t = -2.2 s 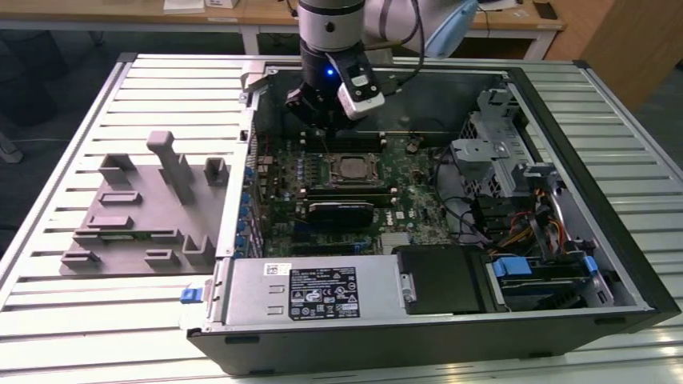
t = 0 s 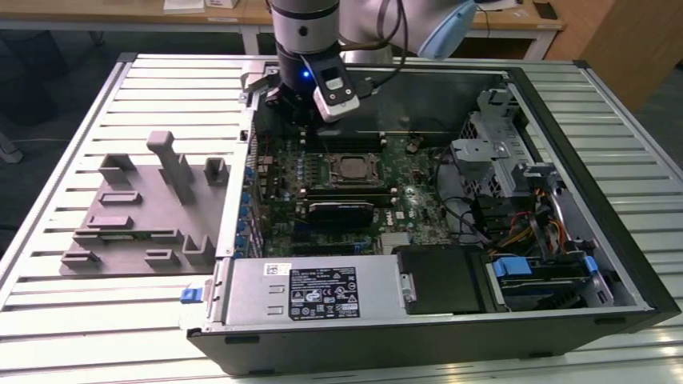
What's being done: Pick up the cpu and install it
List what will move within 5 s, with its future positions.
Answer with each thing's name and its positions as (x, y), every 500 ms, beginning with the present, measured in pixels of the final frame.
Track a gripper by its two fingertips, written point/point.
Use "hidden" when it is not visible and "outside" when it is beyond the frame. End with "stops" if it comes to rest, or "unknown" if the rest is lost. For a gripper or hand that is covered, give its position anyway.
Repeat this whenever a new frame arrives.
gripper: (315, 141)/(315, 141) (312, 138)/(311, 138) (310, 134)/(310, 134) (309, 130)/(309, 130) (309, 130)/(309, 130) (309, 129)/(309, 129) (310, 129)/(310, 129) (312, 128)/(312, 128) (315, 128)/(315, 128) (323, 128)/(323, 128) (326, 133)/(326, 133)

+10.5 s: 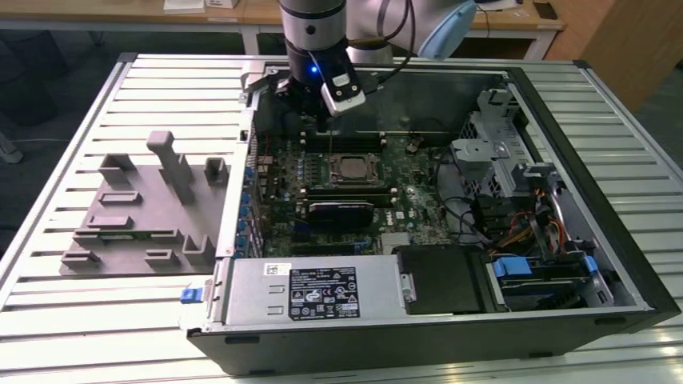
metal CPU socket lever: (331, 139) (335, 141) (340, 143) (344, 145) stops
gripper: (323, 129)/(323, 129) (325, 129)/(325, 129) (327, 129)/(327, 129) (329, 129)/(329, 129) (330, 129)/(329, 129) (330, 130)/(329, 130) (331, 131)/(331, 131) (334, 132)/(334, 132) (338, 133)/(337, 133) stops

